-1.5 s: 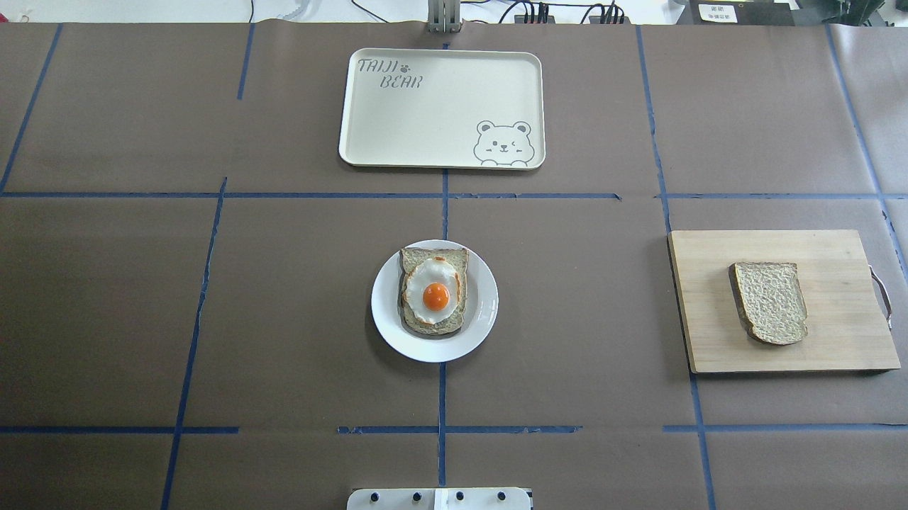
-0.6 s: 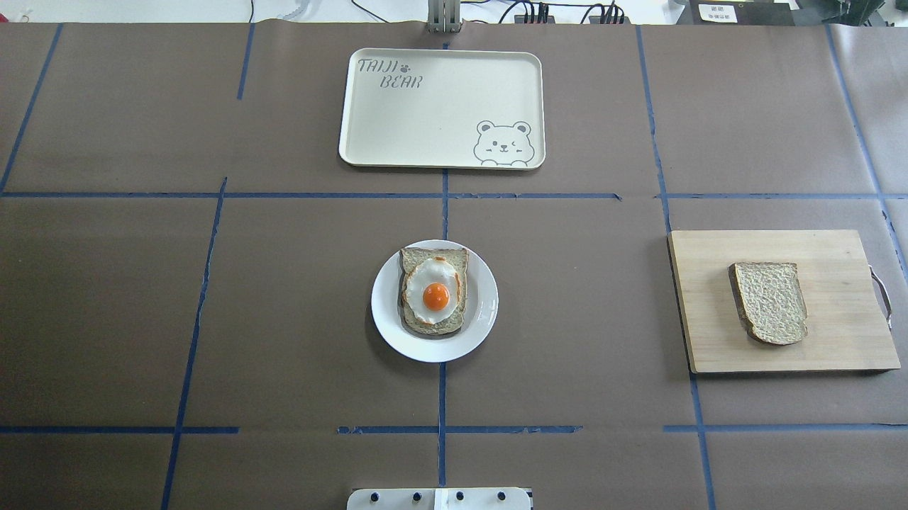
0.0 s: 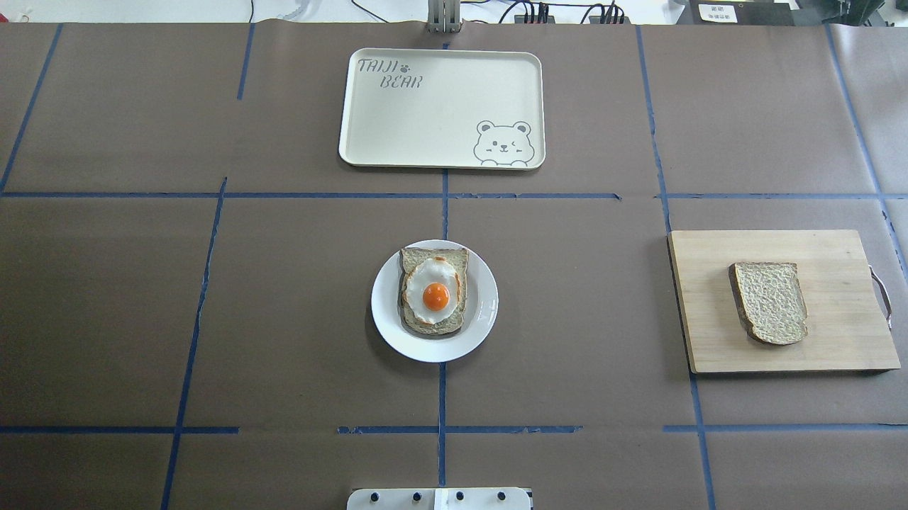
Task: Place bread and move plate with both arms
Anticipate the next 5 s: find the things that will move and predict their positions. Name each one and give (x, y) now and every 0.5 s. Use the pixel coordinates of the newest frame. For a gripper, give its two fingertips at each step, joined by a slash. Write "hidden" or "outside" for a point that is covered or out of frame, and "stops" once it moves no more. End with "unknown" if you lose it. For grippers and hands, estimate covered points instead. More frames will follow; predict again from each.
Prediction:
plain bread slice: (769, 302) (769, 302) (769, 302) (769, 302) (769, 302) (769, 302) (770, 302) (770, 302) (760, 302) (747, 298) (704, 289)
robot's right gripper: outside outside outside outside (850, 272)/(897, 269) (795, 295)/(840, 291) (793, 302)/(831, 300) (790, 301)/(807, 301) (794, 298)/(795, 298) (787, 294)/(789, 294) (743, 281)/(744, 281)

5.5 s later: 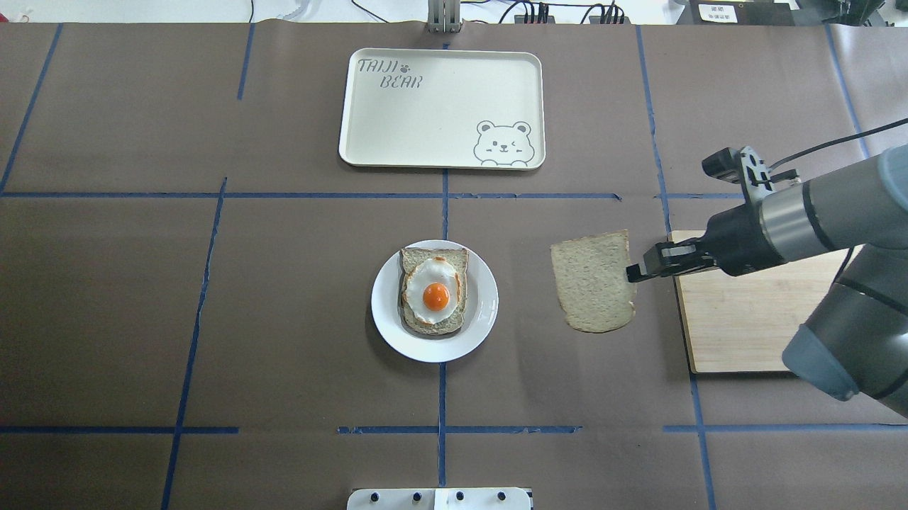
plain bread slice: (593, 282) (480, 284) (438, 272) (436, 280) (433, 287) stops
robot's left gripper: outside outside outside outside outside outside outside outside outside outside (135, 239)/(182, 222)
robot's right gripper: (626, 274)/(626, 274) (508, 279)/(509, 279) (468, 270)/(469, 270) (455, 275)/(457, 275) (460, 285)/(461, 285) (461, 290)/(462, 290) (463, 282)/(464, 282) (459, 290)/(464, 290) (453, 282)/(492, 286) (549, 256)/(590, 265) (637, 244)/(681, 256)

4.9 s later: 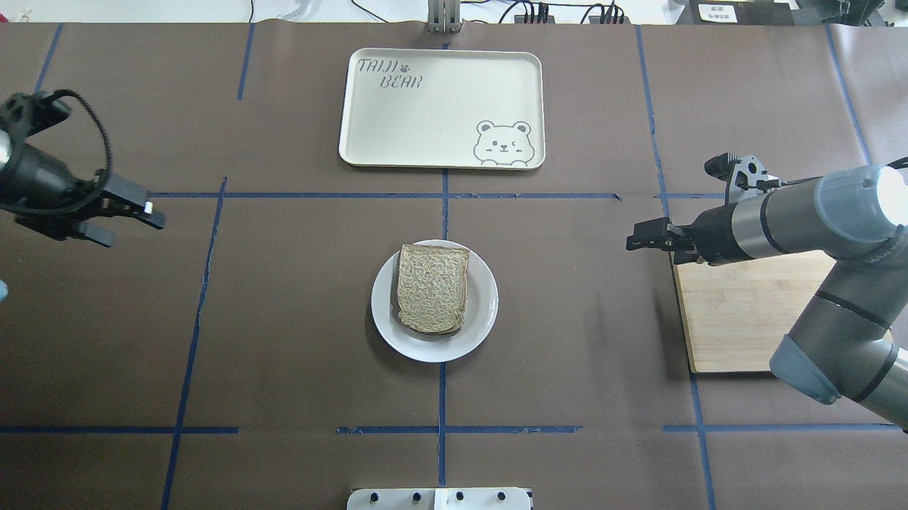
robot's left gripper: (107, 240)/(155, 224) (252, 248)/(296, 224) (300, 253)/(331, 228) (326, 284)/(349, 264) (354, 305)/(376, 288) (363, 304)/(384, 289) (368, 302)/(387, 289) (373, 300)/(389, 289) (379, 299)/(393, 289) stops
robot's right gripper: (628, 244)/(672, 257) (687, 245)/(740, 246) (720, 245)/(774, 242) (730, 245)/(784, 243) stops

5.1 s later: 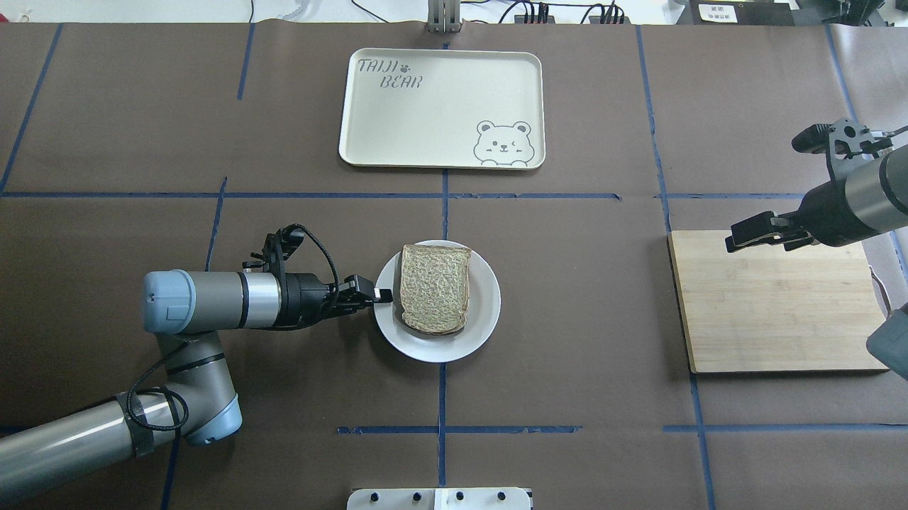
plain bread slice: (436, 288) (434, 284) (437, 281) (437, 265) (434, 184) (433, 134) (434, 95) stops
white round plate: (437, 300) (438, 300) (440, 299) (440, 284) (440, 204) (440, 154) (441, 115) stops
bread slice with fried egg: (436, 292) (436, 291) (438, 289) (437, 274) (435, 195) (435, 146) (435, 107) stops
robot's left gripper: (386, 299)/(391, 296) (388, 298)/(389, 297) (390, 297)/(391, 296) (390, 283)/(391, 282) (388, 210)/(389, 209) (398, 132)/(399, 130) (401, 114)/(402, 112) (399, 116)/(400, 114) (402, 119)/(404, 116) (399, 126)/(407, 114) (389, 132)/(402, 114)
robot's right gripper: (730, 246)/(783, 244) (730, 245)/(783, 244) (731, 244)/(784, 243) (738, 240)/(790, 240) (740, 240)/(793, 240) (748, 241)/(801, 242) stops

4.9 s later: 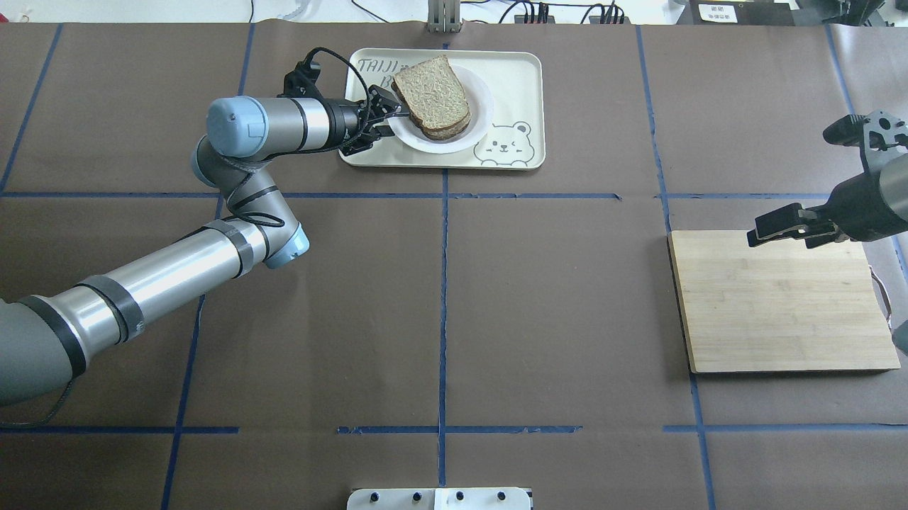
robot's left gripper: (393, 130)/(404, 113) (365, 144)/(387, 112) (282, 125)/(310, 95) (124, 101)/(165, 94) outside outside outside outside outside outside outside
robot's right gripper: (751, 240)/(805, 241) (752, 236)/(806, 237) (780, 223)/(834, 222) (847, 216)/(902, 207) outside outside outside outside outside stops

